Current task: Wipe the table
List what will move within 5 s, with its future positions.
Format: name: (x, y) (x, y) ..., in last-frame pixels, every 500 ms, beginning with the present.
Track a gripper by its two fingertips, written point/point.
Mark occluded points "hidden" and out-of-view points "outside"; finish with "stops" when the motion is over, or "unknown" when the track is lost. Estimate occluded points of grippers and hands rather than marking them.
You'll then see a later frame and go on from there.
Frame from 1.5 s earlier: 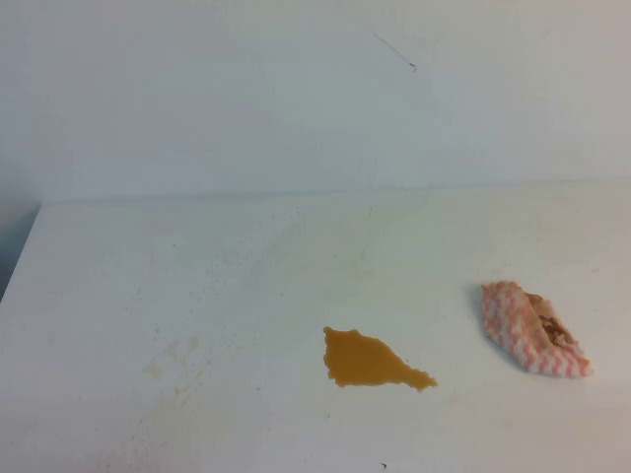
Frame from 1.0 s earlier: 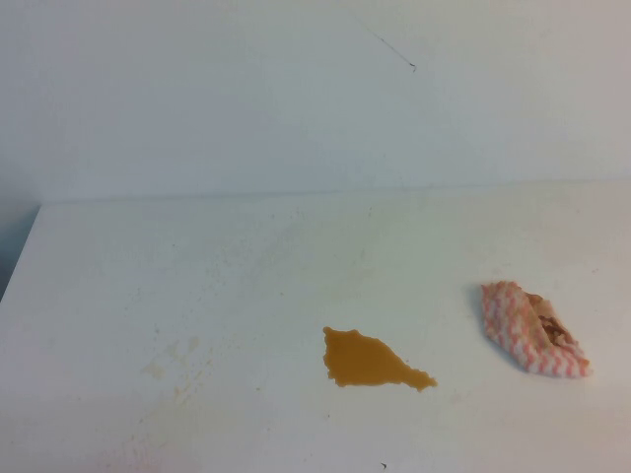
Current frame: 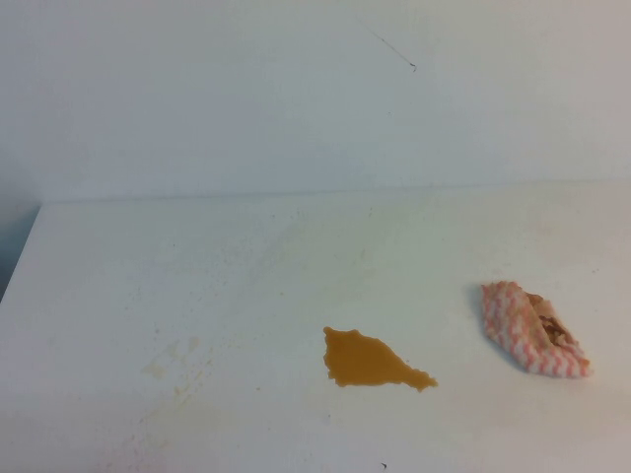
pink and white striped cloth: (532, 331) (532, 331) (532, 331) (532, 331) (532, 331) (530, 330) (528, 330) (507, 333) (459, 342) (411, 350) (376, 356)
black robot gripper: outside outside outside outside outside outside outside (479, 361)/(472, 347) (440, 372)/(431, 354) (400, 383)/(391, 361) (367, 388)/(360, 362)

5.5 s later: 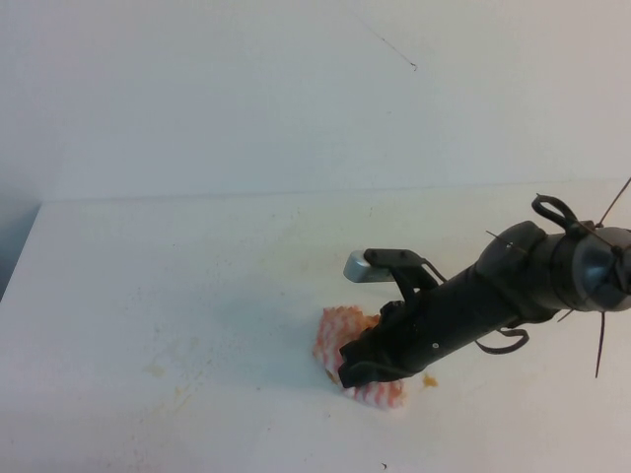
pink and white striped cloth: (359, 356) (339, 353) (319, 350) (335, 342) (379, 331) (455, 332) (554, 341) (585, 342) stops
black robot gripper: (344, 383)/(343, 355) (332, 377)/(331, 353) (320, 372)/(319, 351) (351, 363)/(347, 342) (409, 337)/(402, 318) (473, 312)/(466, 297) (560, 284)/(552, 265) (594, 260)/(583, 242) outside outside outside

